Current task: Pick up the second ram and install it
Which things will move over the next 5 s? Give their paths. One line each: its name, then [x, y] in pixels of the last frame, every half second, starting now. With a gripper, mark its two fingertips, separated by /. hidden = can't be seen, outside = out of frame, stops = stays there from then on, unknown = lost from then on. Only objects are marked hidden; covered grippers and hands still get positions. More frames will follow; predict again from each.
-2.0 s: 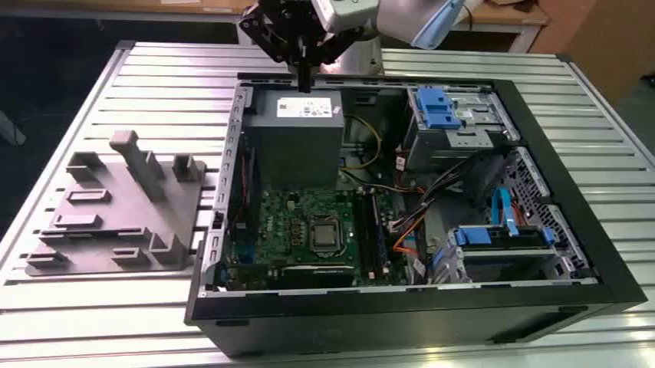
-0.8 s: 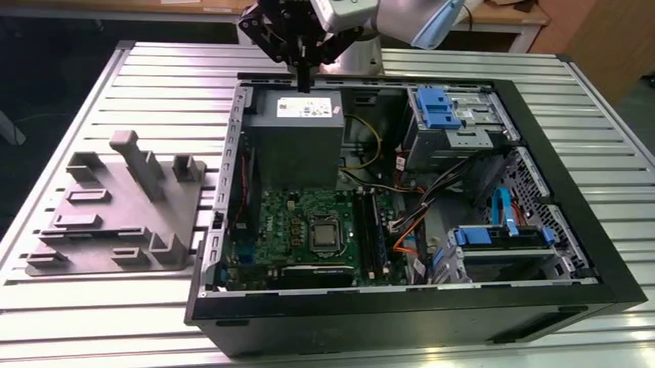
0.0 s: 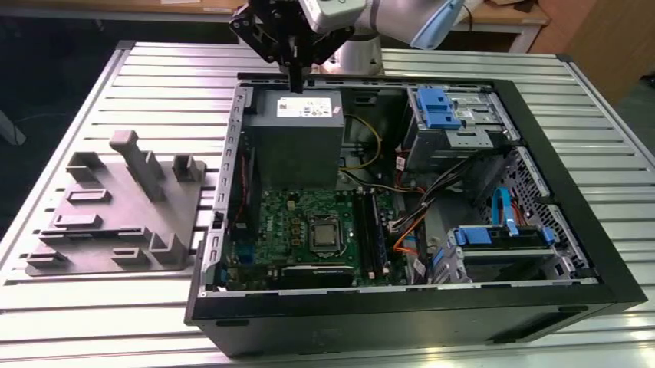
gripper: [298, 95]/[298, 95] [289, 95]/[289, 95] [281, 95]/[281, 95] [272, 96]/[272, 96] [262, 96]/[262, 96] [250, 96]/[250, 96] [238, 96]/[238, 96] [224, 97]/[224, 97] [215, 97]/[215, 97] [206, 98]/[206, 98] [197, 98]/[197, 98]

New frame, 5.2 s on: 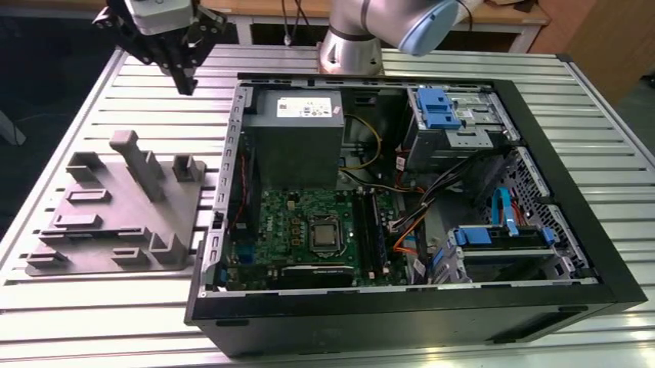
gripper: [191, 98]/[191, 98] [177, 99]/[177, 99] [168, 99]/[168, 99] [158, 99]/[158, 99] [151, 101]/[151, 101] [147, 102]/[147, 102] [144, 104]/[144, 104] [141, 106]/[141, 106] [139, 109]/[139, 109] [136, 111]/[136, 111] [133, 115]/[133, 115]

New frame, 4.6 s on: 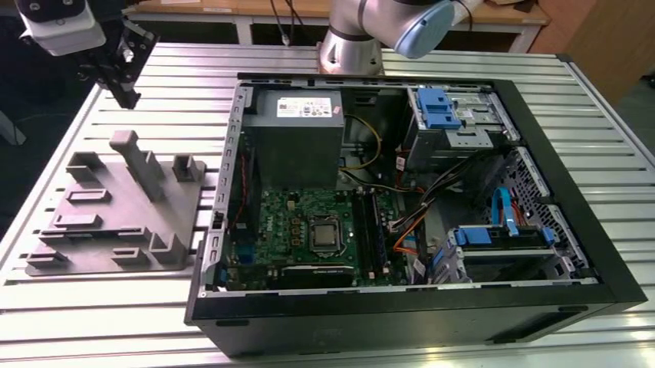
gripper: [135, 112]/[135, 112] [132, 115]/[132, 115] [130, 119]/[130, 119] [128, 125]/[128, 125] [125, 130]/[125, 130] [122, 136]/[122, 136] [119, 142]/[119, 142] [116, 147]/[116, 147] [113, 152]/[113, 152] [110, 157]/[110, 157] [104, 162]/[104, 162]

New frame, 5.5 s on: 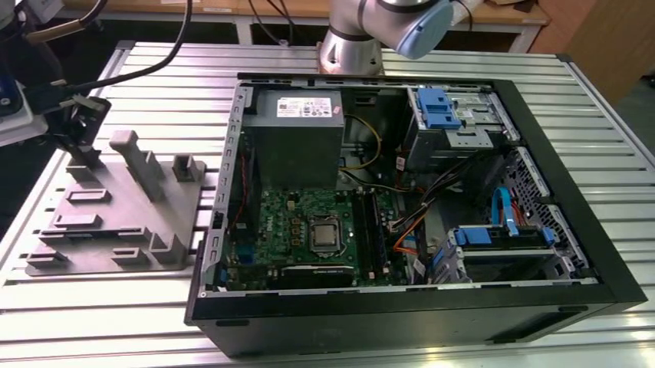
gripper: [98, 167]/[98, 167] [94, 172]/[94, 172] [92, 177]/[92, 177] [92, 182]/[92, 182] [92, 186]/[92, 186] [90, 190]/[90, 190] [85, 192]/[85, 192] stops

